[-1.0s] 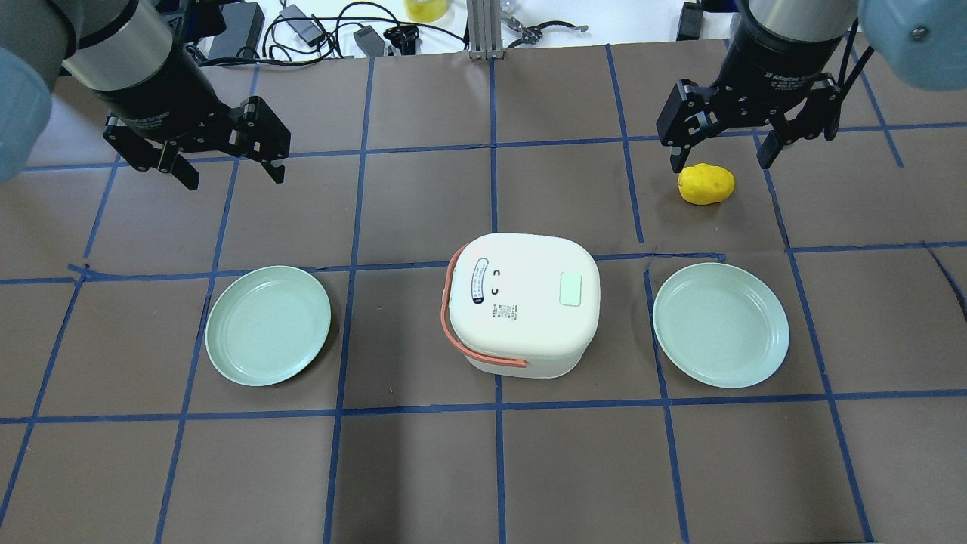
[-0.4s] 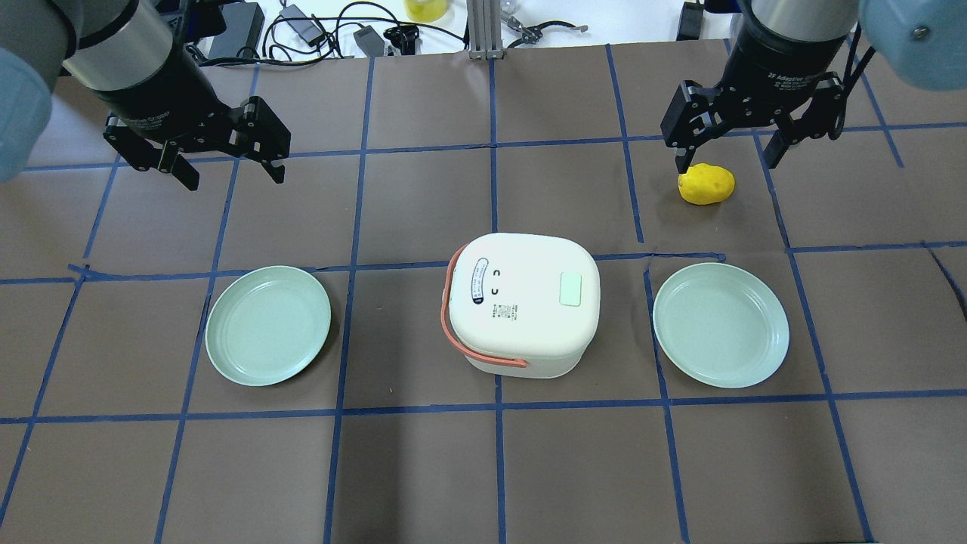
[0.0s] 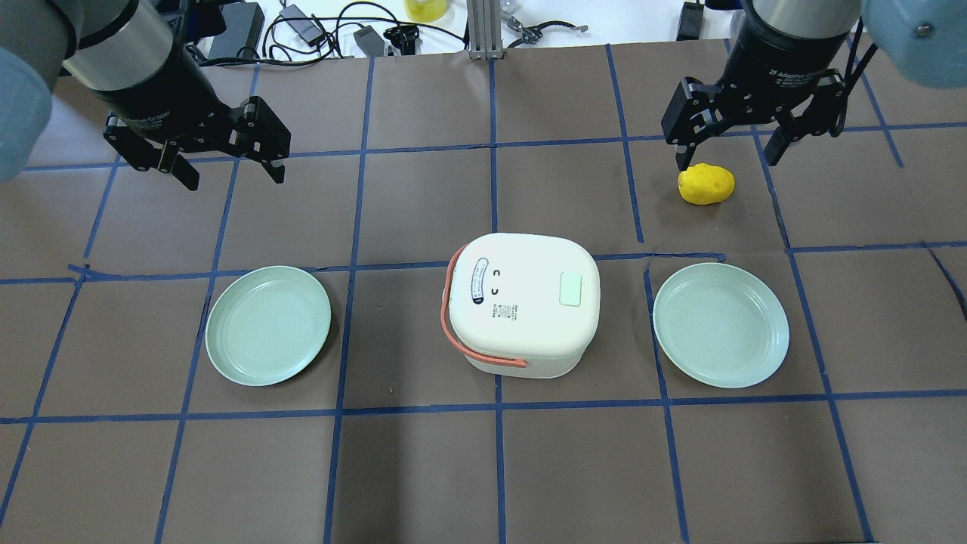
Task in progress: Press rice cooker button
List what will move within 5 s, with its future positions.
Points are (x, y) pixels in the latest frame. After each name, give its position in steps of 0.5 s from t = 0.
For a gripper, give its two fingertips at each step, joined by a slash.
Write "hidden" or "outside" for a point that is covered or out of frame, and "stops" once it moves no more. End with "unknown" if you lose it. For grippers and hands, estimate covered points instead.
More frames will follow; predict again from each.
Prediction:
robot's right gripper: (684, 164)/(767, 159) (691, 165)/(775, 160) (691, 167)/(775, 161) (691, 169)/(774, 164) (688, 172)/(771, 166) (682, 182)/(756, 178) (650, 213)/(668, 214) (613, 253)/(613, 253) (581, 270)/(581, 270) (577, 277)/(577, 277) (578, 290)/(578, 290)

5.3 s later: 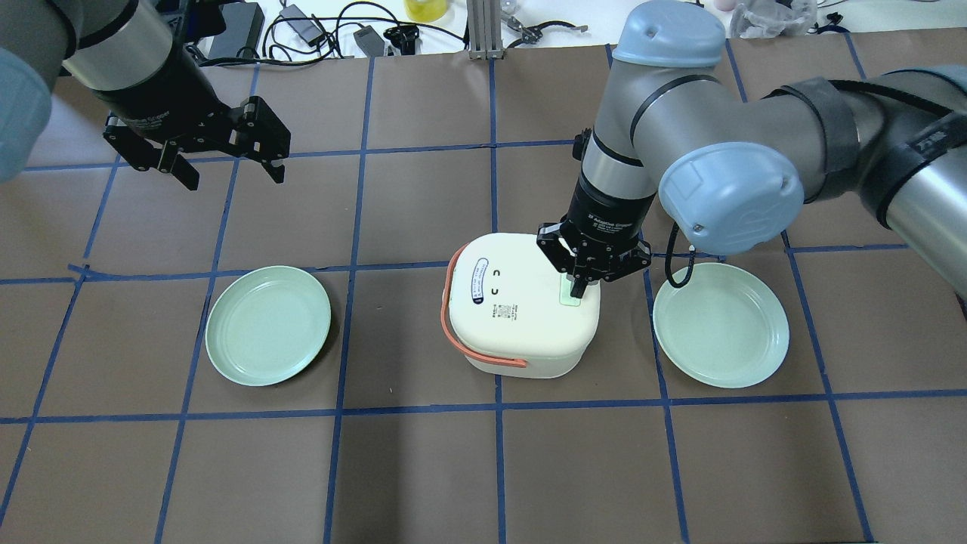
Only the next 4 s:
robot's right gripper: (578, 291)/(578, 291) (577, 291)/(577, 291) (577, 292)/(577, 292) (576, 266)/(576, 266) (574, 188)/(624, 201) (632, 151)/(713, 161) (662, 151)/(745, 158) (667, 156)/(751, 163) (667, 159)/(752, 166)

